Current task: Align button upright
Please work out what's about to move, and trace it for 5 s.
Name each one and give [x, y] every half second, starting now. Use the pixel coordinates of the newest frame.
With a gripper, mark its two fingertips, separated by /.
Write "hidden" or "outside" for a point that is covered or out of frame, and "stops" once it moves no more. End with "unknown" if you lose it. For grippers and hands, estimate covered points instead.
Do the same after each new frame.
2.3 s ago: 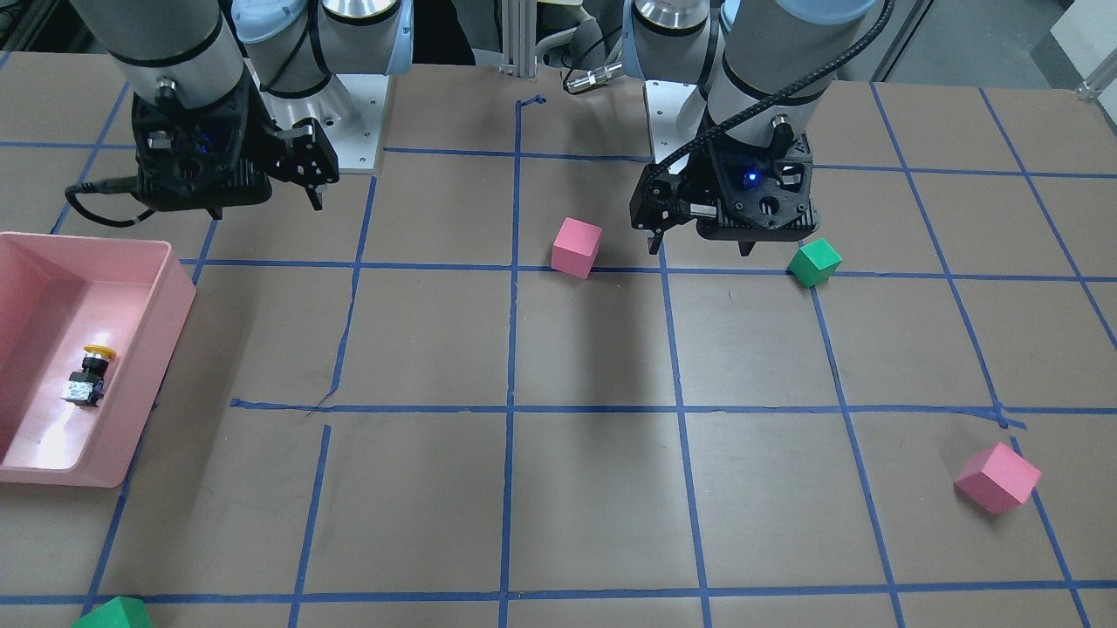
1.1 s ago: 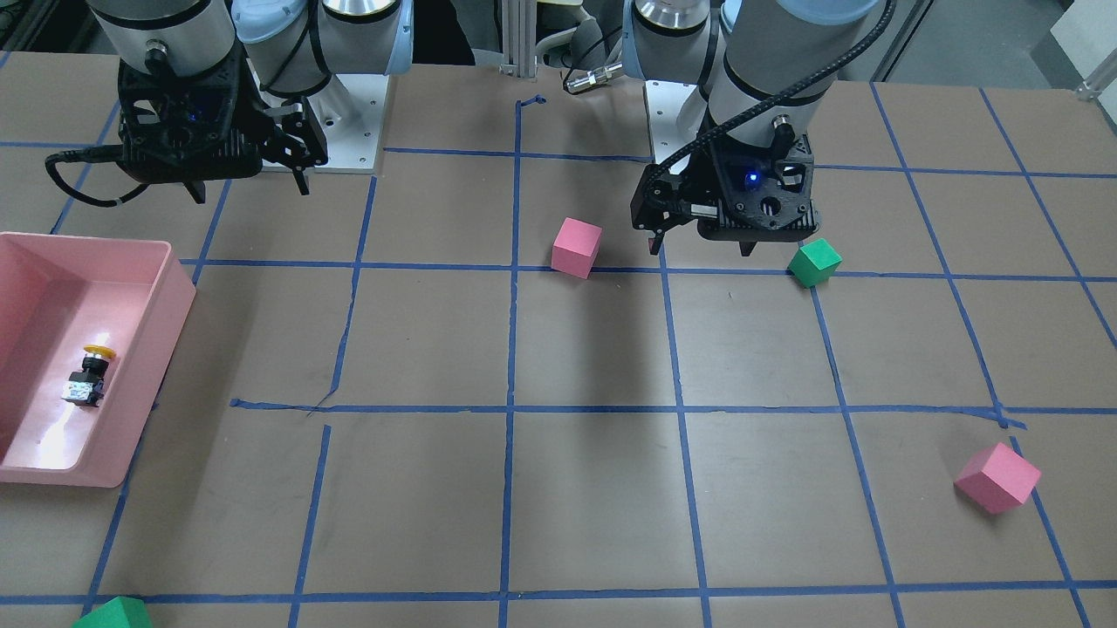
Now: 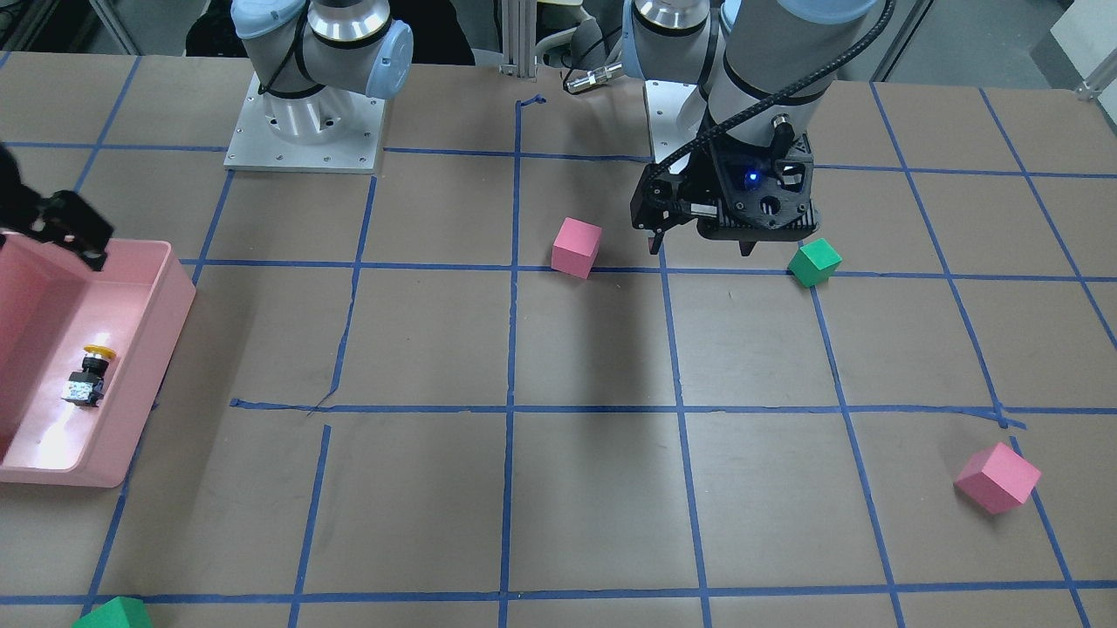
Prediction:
black push button with yellow cap: [89, 375] [89, 375] [89, 375] [89, 375] [89, 375] [76, 374] [45, 364] [76, 371] [201, 402] [326, 434] [403, 449]
robot's right gripper: [80, 273]/outside [51, 328]/outside [78, 355]/[11, 340] [99, 375]/[37, 360] [106, 377]/[59, 366] [99, 374]/[71, 368] [75, 369]/[45, 362] [56, 362]/[21, 357] [198, 396]/[162, 391] [388, 429]/[355, 422] [497, 450]/[467, 443]

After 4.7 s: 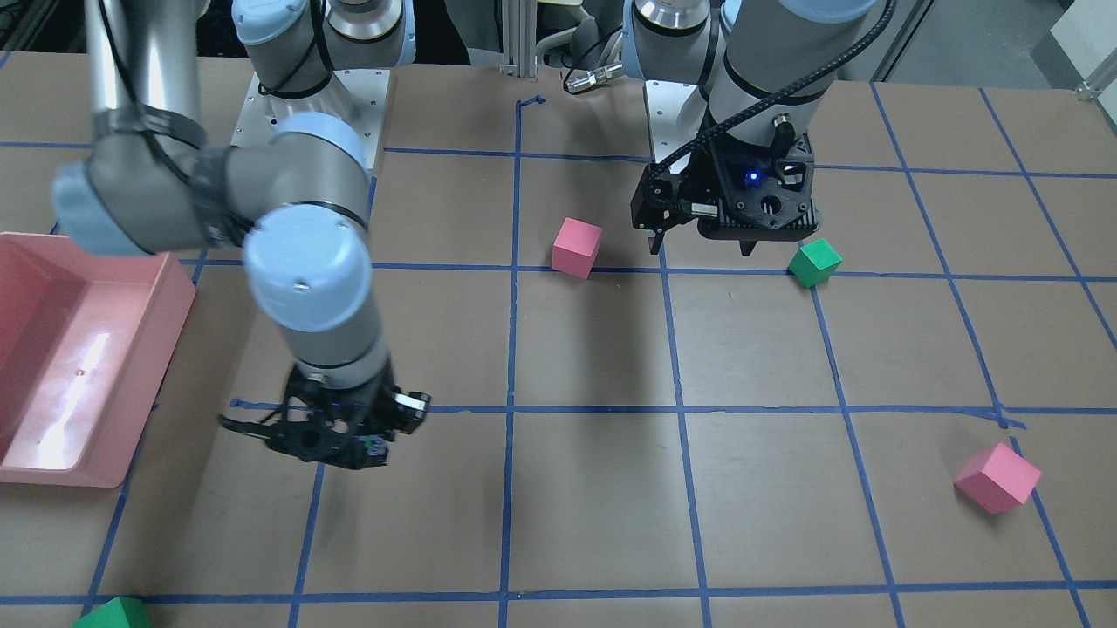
black push button with yellow cap: [368, 445] [420, 451] [472, 456] [524, 462] stops
robot's right gripper: [432, 436]/[401, 428] [516, 454]/[487, 446] [538, 455]/[510, 448] [542, 455]/[509, 448] [549, 448]/[484, 435] [461, 416]/[390, 398] [300, 338]/[226, 310] [242, 288]/[163, 268] [259, 247]/[171, 244] [321, 224]/[232, 228] [324, 219]/[235, 224]

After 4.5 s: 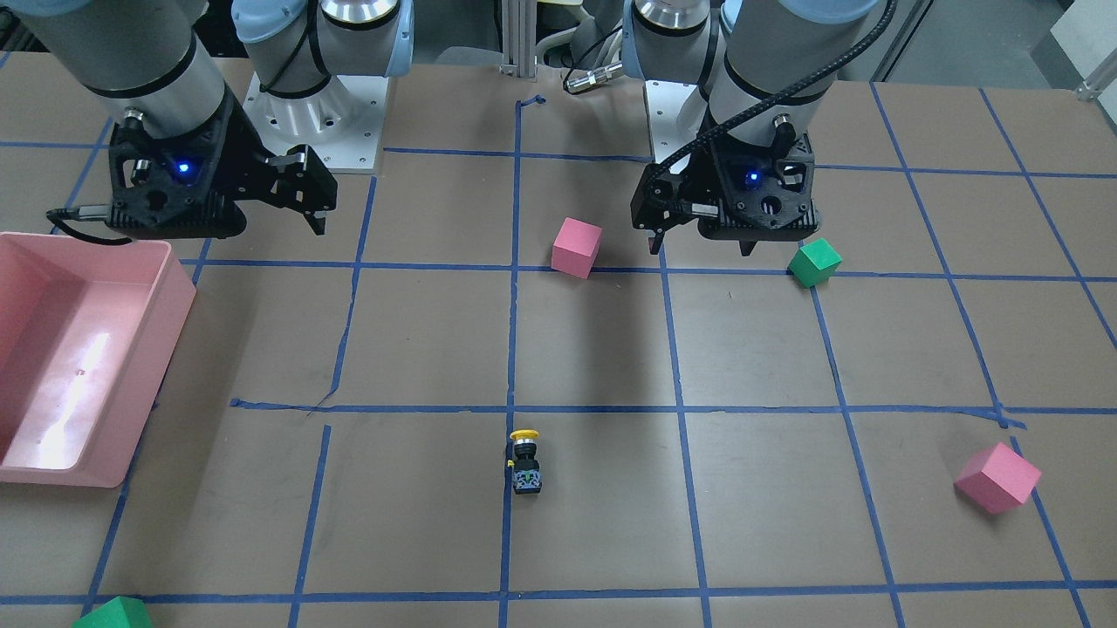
black push button with yellow cap: [525, 462] [525, 462] [525, 462] [525, 462] [525, 462] [525, 462] [525, 462] [524, 463] [522, 463] [519, 460] [514, 441]
robot's left gripper: [739, 246]/[656, 246] [739, 246]/[656, 246] [737, 254]/[655, 254] [719, 312]/[638, 313] [615, 352]/[543, 357] [587, 382]/[520, 387] [584, 422]/[519, 428] [569, 437]/[506, 442] [551, 437]/[499, 440] [533, 448]/[504, 448] [556, 440]/[525, 441]
robot's right gripper: [322, 224]/[233, 228] [324, 219]/[235, 224] [322, 218]/[233, 221] [322, 217]/[233, 221] [321, 216]/[232, 220] [322, 216]/[233, 220] [322, 217]/[233, 221] [314, 218]/[225, 221] [311, 218]/[221, 221] [298, 219]/[206, 219] [294, 218]/[201, 218]

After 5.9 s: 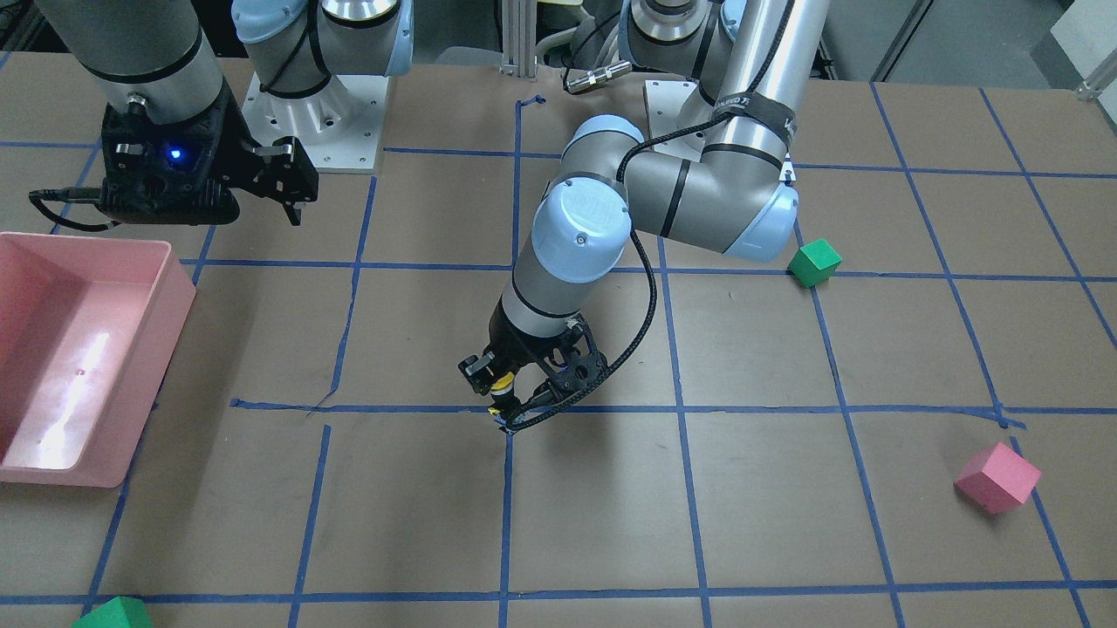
black push button with yellow cap: [504, 406] [501, 397] [498, 387] [497, 383] [504, 391] stops
robot's left gripper: [507, 374]/[483, 389] [497, 351]/[478, 371] [496, 354]/[478, 373] [499, 360]/[481, 380] [507, 360]/[483, 393] [524, 356]/[482, 406] [594, 310]/[537, 350] [697, 211]/[616, 222] [738, 175]/[653, 180] [770, 215]/[682, 218] [776, 220]/[688, 222]
robot's right gripper: [293, 217]/[201, 217] [294, 217]/[202, 217] [294, 217]/[201, 217] [294, 217]/[201, 217] [294, 216]/[201, 216] [294, 215]/[201, 215] [294, 215]/[201, 215] [293, 215]/[200, 215] [316, 201]/[226, 205] [331, 203]/[242, 211] [331, 203]/[242, 211]

